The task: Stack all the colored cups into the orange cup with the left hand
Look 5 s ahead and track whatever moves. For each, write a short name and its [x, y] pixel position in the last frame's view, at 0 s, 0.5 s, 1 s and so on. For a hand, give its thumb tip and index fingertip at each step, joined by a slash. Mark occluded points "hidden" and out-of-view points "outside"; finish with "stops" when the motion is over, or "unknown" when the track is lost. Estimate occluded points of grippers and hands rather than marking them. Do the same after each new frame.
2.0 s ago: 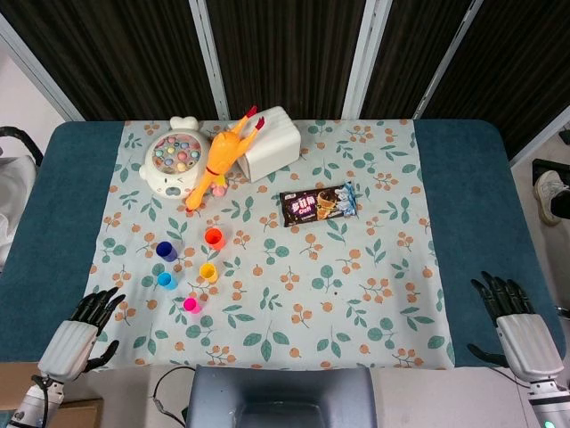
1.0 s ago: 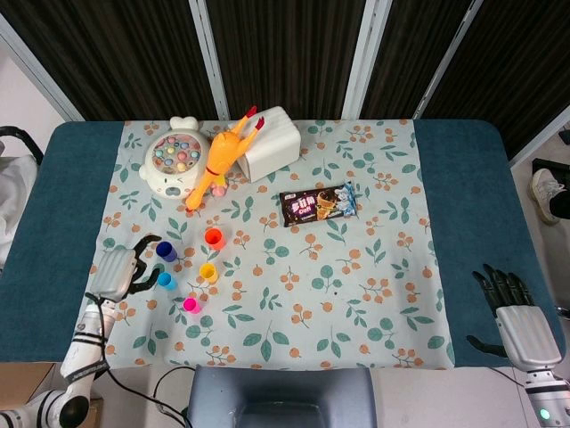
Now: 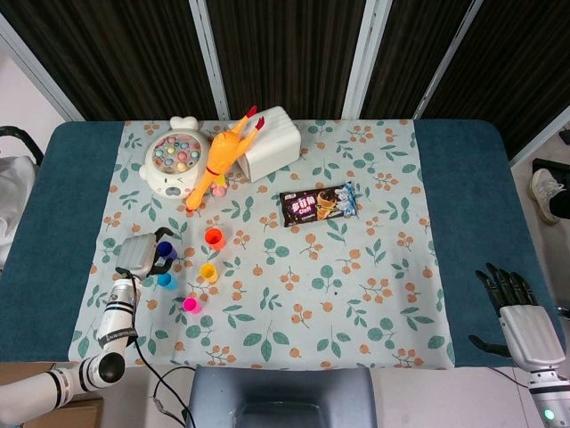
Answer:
dark blue cup: [167, 251] [167, 251] [172, 244] [197, 227] [205, 231] [208, 234] [215, 236] stops
yellow cup: [208, 273] [208, 273] [208, 273] [208, 273] [208, 273] [208, 273] [208, 273] [208, 273] [208, 273] [208, 270] [208, 259]
left robot hand: [170, 259]/[172, 235] [170, 259]/[171, 242] [176, 252]/[177, 235] [201, 235]/[202, 218] [209, 239]/[210, 223] [213, 246]/[215, 223] [222, 258]/[224, 218] [224, 284]/[231, 248] [213, 283]/[219, 258] [208, 280]/[213, 261] [209, 269]/[212, 251]

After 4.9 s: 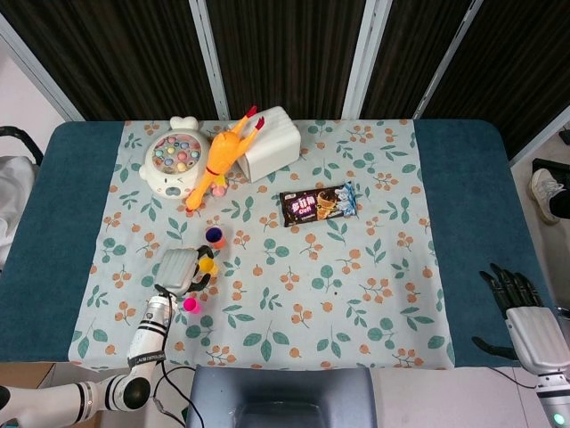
yellow cup: [208, 266] [210, 234] [211, 232] [214, 235] stops
light blue cup: hidden hidden hidden hidden hidden [167, 281] [167, 281] [168, 281] [175, 250] [198, 236] [211, 231]
left robot hand: [208, 276]/[212, 258] [211, 244]/[213, 226] [212, 242]/[214, 224] [213, 245]/[213, 206] [186, 272]/[190, 232] [163, 293]/[169, 262] [164, 289]/[168, 269] [168, 289]/[171, 272] [176, 258]/[177, 240] [199, 244]/[199, 227] [212, 239]/[213, 223]

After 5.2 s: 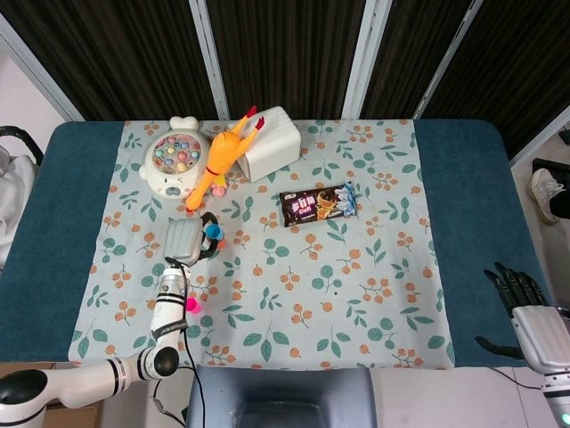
pink cup: [191, 306] [191, 306] [191, 306] [191, 306] [191, 306] [191, 306] [191, 306] [193, 298] [206, 265] [224, 233] [213, 229]
left robot hand: [216, 240]/[216, 223] [212, 244]/[215, 216] [215, 259]/[216, 215] [186, 325]/[193, 279] [188, 320]/[194, 286] [193, 318]/[198, 291] [194, 314]/[196, 296] [196, 305]/[197, 290] [209, 273]/[210, 257] [228, 240]/[229, 225] [216, 237]/[216, 221]
right robot hand: [476, 338]/[485, 271] [477, 339]/[486, 271] [476, 340]/[484, 273] [470, 342]/[475, 276] [470, 342]/[475, 276] [470, 342]/[475, 276] [471, 342]/[477, 276] [471, 342]/[477, 276] [471, 342]/[476, 275] [476, 339]/[484, 272] [476, 339]/[484, 272]

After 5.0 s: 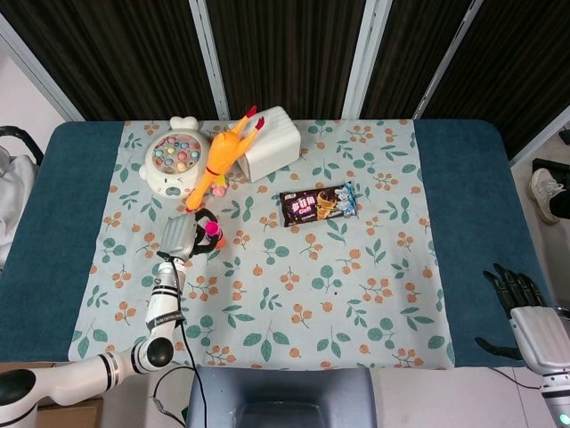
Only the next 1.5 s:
left robot hand: [216, 237]/[216, 221] [214, 240]/[212, 214] [191, 267]/[190, 224] [158, 303]/[165, 259]

